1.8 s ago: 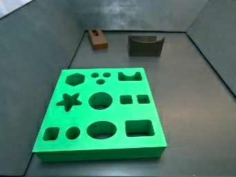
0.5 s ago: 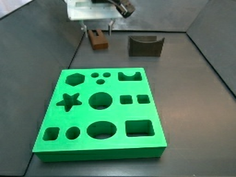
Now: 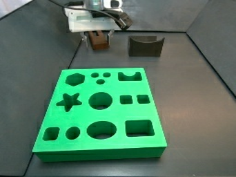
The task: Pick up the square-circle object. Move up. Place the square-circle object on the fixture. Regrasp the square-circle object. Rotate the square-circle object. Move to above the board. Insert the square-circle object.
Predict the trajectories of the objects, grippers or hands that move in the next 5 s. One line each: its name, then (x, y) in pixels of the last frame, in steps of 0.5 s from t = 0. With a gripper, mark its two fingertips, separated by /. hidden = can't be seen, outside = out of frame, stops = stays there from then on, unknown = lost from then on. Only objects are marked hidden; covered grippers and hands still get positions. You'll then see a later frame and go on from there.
brown two-pronged square-circle piece: (98, 40) (97, 40) (97, 40) (99, 39) (98, 31) (98, 18) (97, 6) (101, 1) (111, 0) (123, 0) (134, 2)
gripper: (108, 45)/(89, 47) (103, 46)/(94, 47) (103, 46)/(94, 48) (105, 45)/(97, 47) (105, 37)/(96, 38) (105, 25)/(95, 26) (104, 10)/(94, 11) (107, 1)/(96, 2) (119, 0)/(107, 1) (130, 0)/(119, 1) (140, 5)/(128, 6)

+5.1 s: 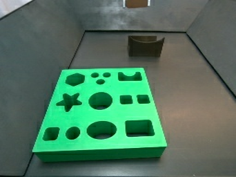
brown two-pronged square-circle piece: (136, 3) (145, 5) (147, 8) (149, 11) (147, 25) (146, 39) stops
gripper: (143, 6)/(131, 7) (153, 8)/(141, 8) (158, 8)/(146, 8) (158, 7)/(146, 7) (156, 27)/(144, 27) (161, 39)/(137, 38) (166, 20)/(139, 19) (162, 8)/(134, 7) (144, 8)/(116, 7) (129, 22)/(102, 20) (125, 40)/(103, 34)

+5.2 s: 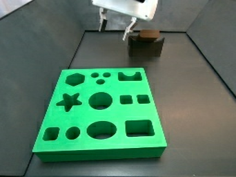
brown two-pronged square-circle piece: (146, 39) (146, 39) (146, 39) (146, 39) (146, 39) (146, 39) (146, 39) (146, 39) (142, 31) (137, 21) (125, 9)
gripper: (125, 41)/(105, 33) (122, 43)/(109, 31) (120, 44)/(114, 28) (117, 45)/(117, 26) (124, 44)/(125, 25) (135, 44)/(135, 25) (143, 44)/(142, 25) (149, 44)/(148, 25) (151, 45)/(150, 25) (144, 23)/(143, 15) (129, 5)/outside

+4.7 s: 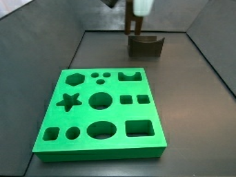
brown two-pronged square-circle piece: (135, 17) (119, 4) (104, 1) (103, 3) (102, 4) (103, 4) (103, 4) (103, 4) (103, 7) (103, 23) (104, 32)
gripper: (138, 16)/(138, 7) outside outside outside outside outside outside outside outside (98, 13)/(109, 13) (93, 25)/(117, 25)

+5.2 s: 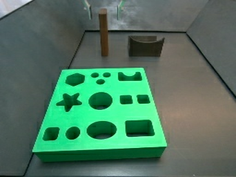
gripper: (93, 19)/(117, 19) (91, 2)/(117, 1) (91, 3)/(116, 0) (93, 4)/outside (96, 4)/outside (100, 5)/outside (105, 5)/outside (109, 4)/outside (113, 4)/outside (115, 3)/(92, 1) (116, 2)/(91, 2)

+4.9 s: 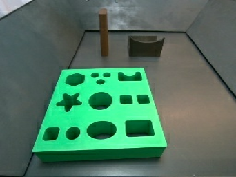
brown two-pronged square-circle piece: (104, 33) (104, 33) (103, 33) (112, 19) (120, 8) (122, 5) (124, 2) (121, 3) (117, 6) (113, 10) (110, 18)
gripper: (116, 2)/(91, 1) (116, 12)/(91, 11) (111, 27)/(97, 26) (119, 13)/(108, 13) outside outside outside outside outside outside outside

